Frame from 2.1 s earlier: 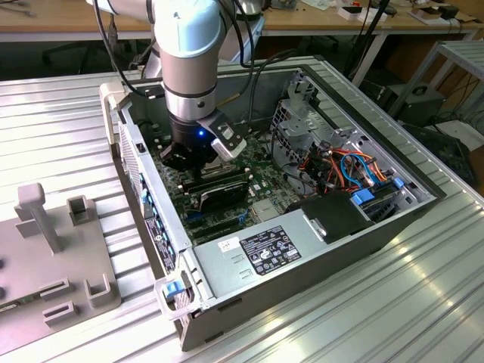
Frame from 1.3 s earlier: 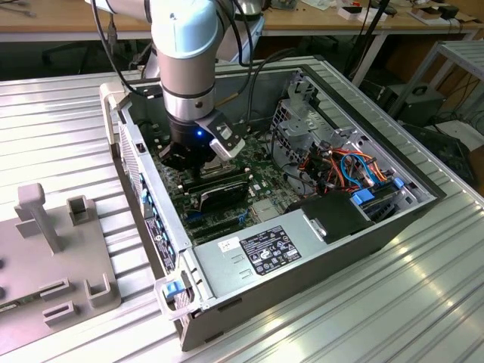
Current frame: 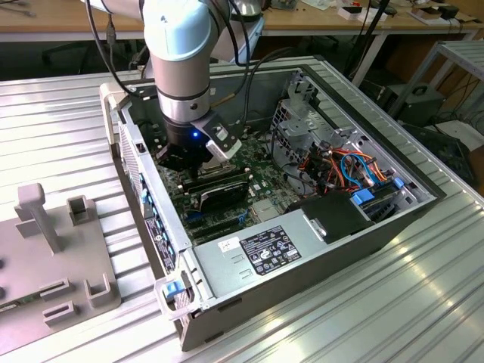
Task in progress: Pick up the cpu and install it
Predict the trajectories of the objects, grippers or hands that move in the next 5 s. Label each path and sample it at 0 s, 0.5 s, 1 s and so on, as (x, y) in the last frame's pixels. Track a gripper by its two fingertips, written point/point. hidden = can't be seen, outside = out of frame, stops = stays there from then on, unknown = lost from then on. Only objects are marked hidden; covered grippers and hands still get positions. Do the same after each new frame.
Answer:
gripper: (194, 175)/(194, 175) (194, 175)/(194, 175) (194, 175)/(193, 175) (193, 174)/(193, 174) (193, 173)/(193, 173) (193, 172)/(193, 172) (192, 172)/(192, 172) (189, 173)/(189, 173) (189, 172)/(189, 172) (190, 167)/(190, 167) (192, 165)/(191, 166)

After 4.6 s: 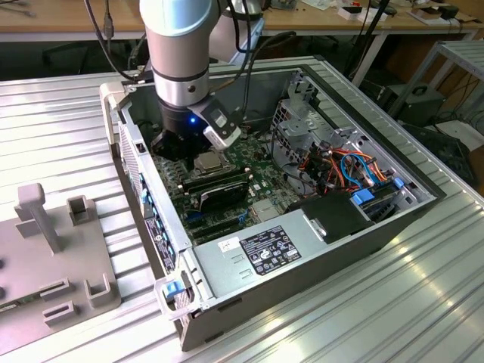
gripper: (190, 166)/(190, 166) (192, 165)/(192, 165) (196, 165)/(196, 165) (199, 164)/(199, 164) (199, 164)/(199, 164) (200, 163)/(200, 163) (207, 161)/(207, 161) (209, 161)/(208, 161) (212, 160)/(212, 160) (212, 156)/(212, 156) (212, 154)/(212, 154)

